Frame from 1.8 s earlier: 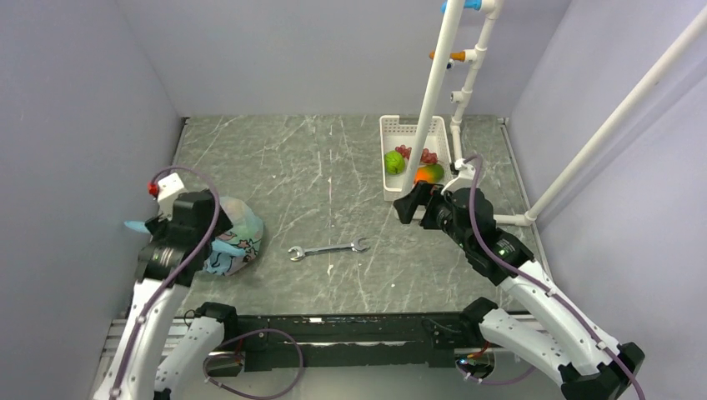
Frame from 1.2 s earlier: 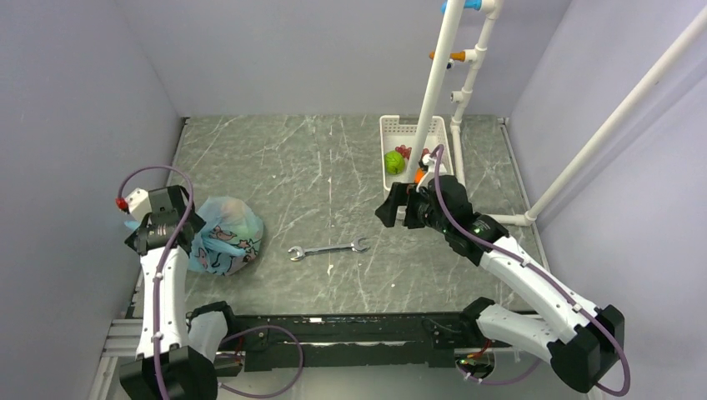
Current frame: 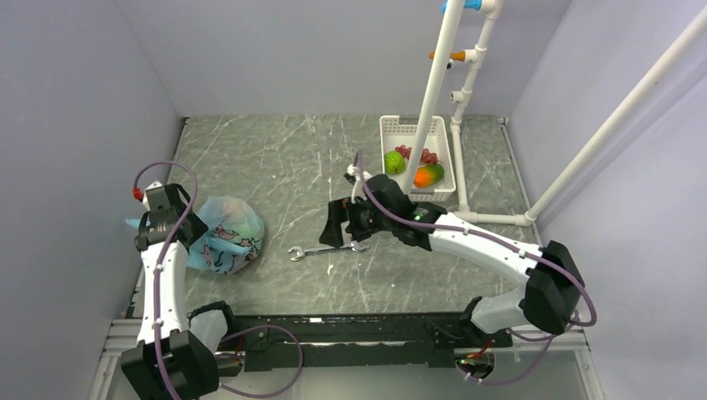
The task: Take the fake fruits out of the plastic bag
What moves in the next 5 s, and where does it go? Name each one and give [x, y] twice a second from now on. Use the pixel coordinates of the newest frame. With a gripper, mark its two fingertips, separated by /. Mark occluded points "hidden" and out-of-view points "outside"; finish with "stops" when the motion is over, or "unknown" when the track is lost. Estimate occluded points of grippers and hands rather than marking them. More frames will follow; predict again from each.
light blue printed plastic bag: [222, 236] [239, 233] [258, 230] [273, 228] [282, 231] [283, 232] [283, 232] [284, 225] [303, 209] [304, 219] [304, 219]
robot's left gripper: [190, 237]/[199, 230] [218, 229]/[219, 228] [253, 220]/[253, 220] [277, 222]/[277, 222] [277, 220]/[277, 220] [273, 218]/[273, 218] [273, 218]/[273, 218] [267, 216]/[267, 216] stops
robot's right gripper: [321, 239]/[346, 230] [312, 243]/[338, 232] [304, 235]/[331, 223] [308, 230]/[334, 215] [287, 209]/[304, 191] [278, 217]/[290, 196] [272, 213]/[283, 200] [283, 197]/[284, 197] [319, 168]/[320, 168] [303, 183]/[319, 172] [287, 201]/[298, 184]

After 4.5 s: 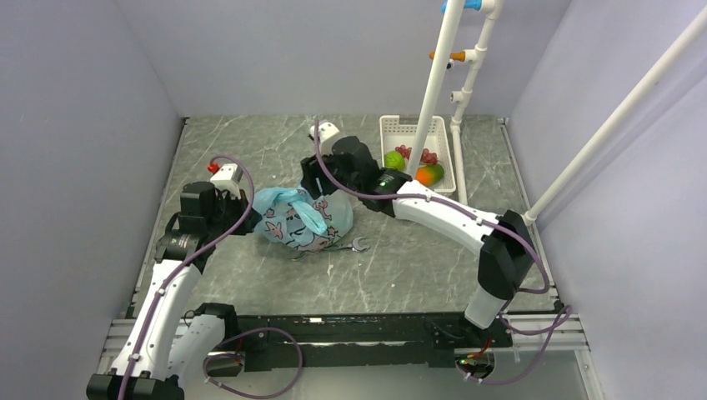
light blue printed plastic bag: [304, 219] [304, 219] [301, 220] [300, 220] [296, 224] [298, 226] [298, 224] [299, 209] stops
robot's left gripper: [260, 216]/[260, 216] [262, 216]/[262, 216] [263, 217]/[263, 217] [259, 216]/[266, 216] [235, 182]/[266, 181] [263, 198]/[282, 199] [271, 200]/[271, 200] [240, 190]/[240, 190] [242, 190]/[242, 190] [243, 189]/[243, 189] [237, 188]/[257, 190]
robot's right gripper: [302, 183]/[318, 172] [287, 202]/[297, 184] [288, 208]/[294, 196] [293, 196]/[293, 195] [295, 203]/[296, 202] [299, 199]/[299, 199] [299, 196]/[299, 196] [335, 166]/[335, 166] [314, 175]/[326, 165] [297, 185]/[313, 168] [301, 177]/[301, 177]

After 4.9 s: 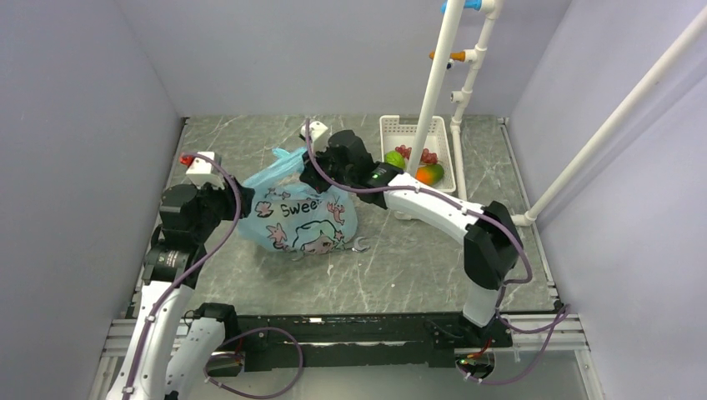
light blue printed plastic bag: [297, 207] [295, 218] [295, 220] [279, 176] [249, 166] [243, 182] [243, 190] [243, 191] [239, 193] [240, 197] [245, 202]
robot's left gripper: [237, 189]/[253, 190] [248, 167]/[276, 171] [251, 174]/[267, 176] [203, 118]/[203, 118] [200, 125]/[200, 125] [213, 175]/[213, 175] [215, 204]/[215, 204] [216, 211]/[216, 211] [217, 215]/[217, 215] [219, 221]/[219, 221] [192, 233]/[225, 222]
robot's right gripper: [301, 178]/[301, 177] [298, 173]/[299, 173] [301, 175]/[301, 175] [306, 119]/[307, 119] [307, 101]/[311, 99] [280, 156]/[291, 148] [247, 162]/[276, 155] [235, 172]/[267, 168] [223, 160]/[256, 154] [255, 180]/[256, 180] [286, 178]/[287, 178]

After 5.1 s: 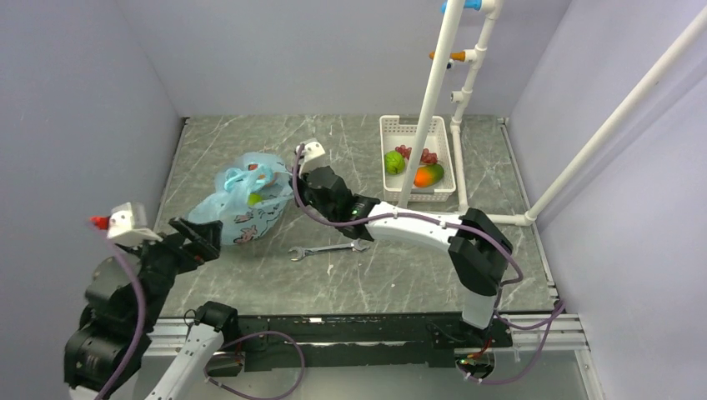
light blue printed plastic bag: [245, 202] [256, 206] [257, 210] stops
orange fake peach: [254, 170] [265, 180] [274, 183] hidden [285, 186] [292, 191] [292, 191] [292, 190] [291, 185] hidden hidden
green fake fruit: [255, 199] [267, 209] hidden hidden hidden hidden hidden [275, 213] hidden [273, 217] hidden
robot's left gripper: [185, 231]/[219, 220] [187, 216]/[225, 204] [222, 196]/[259, 195] [247, 184]/[277, 188] [256, 204]/[263, 205] [256, 188]/[256, 188] [255, 191]/[260, 192] [247, 188]/[263, 191] [253, 178]/[253, 178] [252, 173]/[252, 173] [248, 170]/[248, 170]
robot's right gripper: [290, 182]/[290, 182] [303, 197]/[304, 197] [312, 196]/[313, 196] [312, 194]/[312, 193] [308, 194]/[309, 193] [304, 203]/[320, 186] [294, 182]/[312, 162] [290, 192]/[300, 179] [290, 190]/[292, 188] [276, 192]/[285, 180] [272, 193]/[272, 192]

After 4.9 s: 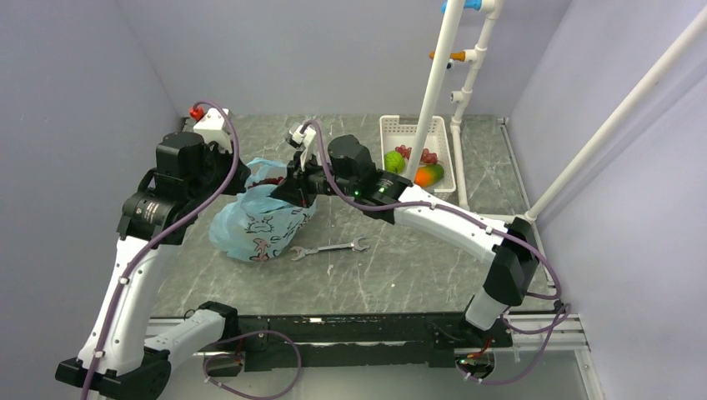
light blue printed plastic bag: [261, 213] [257, 209] [255, 208] [252, 210] [243, 220] [244, 223] [248, 224] [248, 223] [247, 223] [249, 215] [252, 221]
orange fake peach: hidden hidden [254, 198] [249, 198] hidden [241, 203] [240, 204] [240, 203] [242, 203] [248, 202] [248, 204]
dark purple fake grapes: [267, 183] [258, 186] hidden hidden hidden hidden [237, 218] [239, 218] [244, 220] [247, 220] [241, 218]
robot's left gripper: [249, 170]/[249, 170] [226, 147]/[226, 147] [207, 114]/[207, 114] [206, 116]/[206, 116] [212, 125]/[212, 125] [215, 132]/[215, 132] [223, 137]/[223, 137] [230, 137]/[230, 137] [217, 136]/[217, 136] [211, 134]/[211, 134] [224, 144]/[224, 144]
robot's right gripper: [272, 194]/[273, 192] [268, 191]/[268, 190] [272, 176]/[272, 175] [287, 177]/[287, 176] [254, 272]/[254, 272] [270, 276]/[267, 258] [290, 233]/[298, 201] [272, 207]/[295, 187] [247, 264]/[257, 230] [285, 295]/[287, 283] [267, 258]/[283, 223]

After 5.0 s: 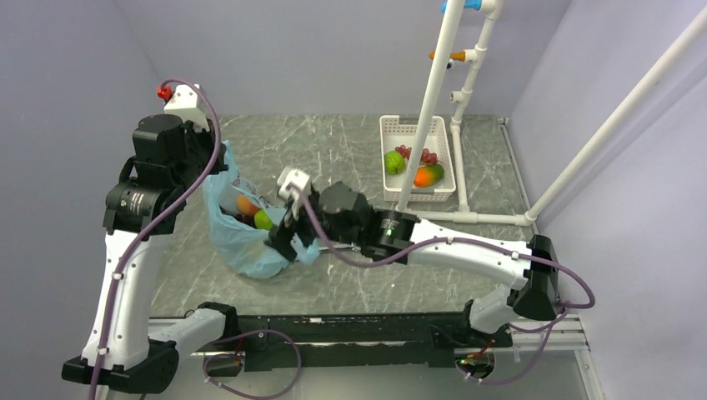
robot's left gripper: [224, 146]/[224, 146] [223, 152]/[223, 152] [206, 153]/[243, 150] [175, 210]/[214, 198] [212, 240]/[243, 224] [206, 208]/[242, 199] [199, 198]/[235, 191] [200, 201]/[235, 193] [200, 204]/[234, 196] [194, 237]/[225, 217] [224, 259]/[240, 228]
robot's right gripper: [265, 241]/[285, 206] [250, 203]/[277, 178] [273, 204]/[273, 204] [288, 186]/[288, 185] [287, 187]/[288, 186] [274, 194]/[301, 174] [252, 212]/[277, 188] [261, 219]/[261, 218] [278, 297]/[278, 297] stops

